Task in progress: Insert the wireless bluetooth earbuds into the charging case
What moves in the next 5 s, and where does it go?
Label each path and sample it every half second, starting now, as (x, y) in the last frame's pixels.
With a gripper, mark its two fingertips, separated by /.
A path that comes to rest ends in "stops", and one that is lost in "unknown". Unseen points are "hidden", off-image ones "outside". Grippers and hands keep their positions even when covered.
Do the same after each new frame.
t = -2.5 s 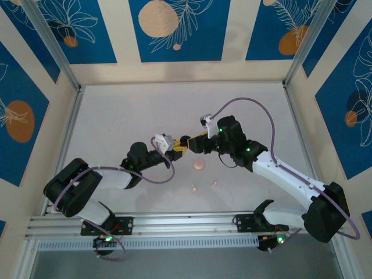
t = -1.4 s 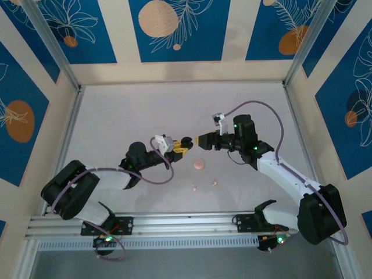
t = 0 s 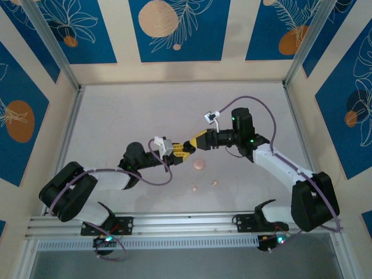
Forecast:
black charging case: (189, 147) (189, 149) (187, 144) (177, 147) (171, 151) (165, 155) (164, 156) (164, 156) hidden hidden hidden
pink charging case: (199, 164) (199, 164) (199, 164) (199, 164) (199, 164) (199, 164) (199, 164) (198, 163) (193, 147) (186, 149) (181, 149)
robot's left gripper: (187, 149)/(188, 152) (188, 150)/(189, 153) (185, 145)/(186, 147) (176, 148)/(178, 148) (167, 156)/(169, 156) (162, 157)/(166, 156) (155, 155)/(163, 154) (155, 152)/(162, 153) (173, 153)/(178, 162) (177, 147)/(184, 156) (180, 146)/(183, 151)
robot's right gripper: (190, 142)/(193, 139) (189, 148)/(189, 145) (198, 141)/(201, 137) (200, 155)/(209, 156) (196, 163)/(207, 162) (194, 164)/(204, 163) (193, 165)/(204, 163) (193, 161)/(202, 161) (189, 145)/(193, 147) (181, 145)/(185, 148) (179, 146)/(183, 148)

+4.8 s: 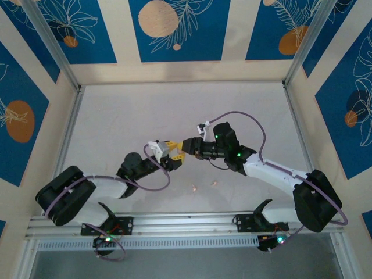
pink charging case: (182, 149) (180, 149) (180, 151) (180, 165) (181, 171) (181, 171) (182, 169) (190, 164) (185, 157) stops
robot's left gripper: (179, 145)/(185, 154) (180, 147)/(182, 150) (178, 155)/(180, 159) (181, 169)/(181, 172) (183, 173)/(183, 176) (183, 172)/(183, 175) (182, 169)/(182, 175) (183, 157)/(183, 170) (185, 153)/(185, 165) (185, 156)/(185, 160) (185, 159)/(185, 162)
robot's right gripper: (179, 147)/(184, 149) (178, 146)/(185, 148) (191, 153)/(196, 146) (188, 168)/(189, 160) (184, 171)/(184, 165) (185, 173)/(184, 167) (185, 170)/(184, 167) (192, 161)/(192, 159) (188, 155)/(188, 153) (187, 154)/(187, 152) (187, 152)/(188, 144)

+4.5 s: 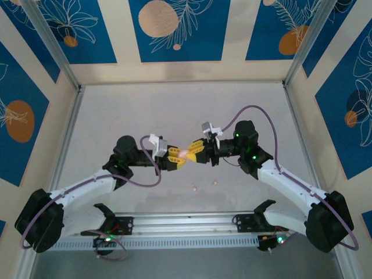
pink charging case: (184, 155) (184, 156) (184, 160) (184, 161) (184, 160) (185, 158) (185, 157) (185, 156) (184, 156) (182, 157) (177, 160)
robot's left gripper: (185, 156)/(185, 160) (185, 159)/(185, 162) (183, 162)/(184, 165) (185, 163)/(184, 166) (185, 163)/(184, 166) (185, 156)/(185, 166) (186, 157)/(186, 163) (186, 158)/(186, 162) (185, 159)/(185, 162) (182, 159)/(182, 162) (175, 164)/(176, 167)
robot's right gripper: (187, 154)/(187, 152) (187, 152)/(188, 144) (189, 148)/(191, 141) (187, 160)/(187, 151) (186, 162)/(185, 158) (189, 158)/(189, 155) (188, 156)/(188, 154) (188, 157)/(188, 154) (190, 148)/(191, 140) (193, 146)/(197, 140) (205, 179)/(212, 180)

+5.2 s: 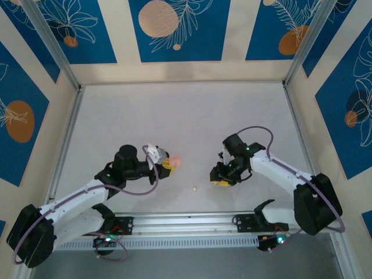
pink charging case: (174, 162) (174, 163) (173, 163) (172, 164) (171, 164) (171, 164) (173, 163) (177, 161) (181, 159) stops
pink earbud: (214, 183) (214, 183) (212, 182) (210, 182) (210, 181) (210, 181) (210, 181) hidden hidden hidden (183, 156)
robot's left gripper: (174, 164)/(175, 167) (173, 165)/(174, 168) (173, 166)/(174, 169) (172, 166)/(173, 169) (170, 167)/(172, 170) (170, 167)/(172, 170) (172, 166)/(173, 169) (177, 163)/(178, 166) (182, 162)/(183, 165) stops
robot's right gripper: (212, 181)/(219, 183) (212, 183)/(218, 185) (208, 175)/(214, 176) (209, 179)/(215, 178) (208, 180)/(213, 179) (208, 181)/(213, 180) (210, 181)/(213, 180) (202, 158)/(205, 157) (188, 151)/(191, 149) (185, 154)/(187, 153) (184, 155)/(186, 153)

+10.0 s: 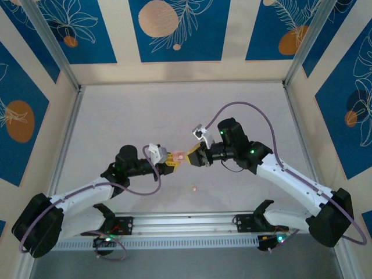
robot's right gripper: (186, 157)/(189, 154) (187, 152)/(191, 151) (178, 154)/(182, 153) (176, 156)/(182, 155) (177, 158)/(182, 157) (177, 158)/(182, 157) (177, 155)/(183, 153) (180, 155)/(183, 154) (179, 157)/(181, 156) (178, 155)/(180, 154) (176, 154)/(180, 153)

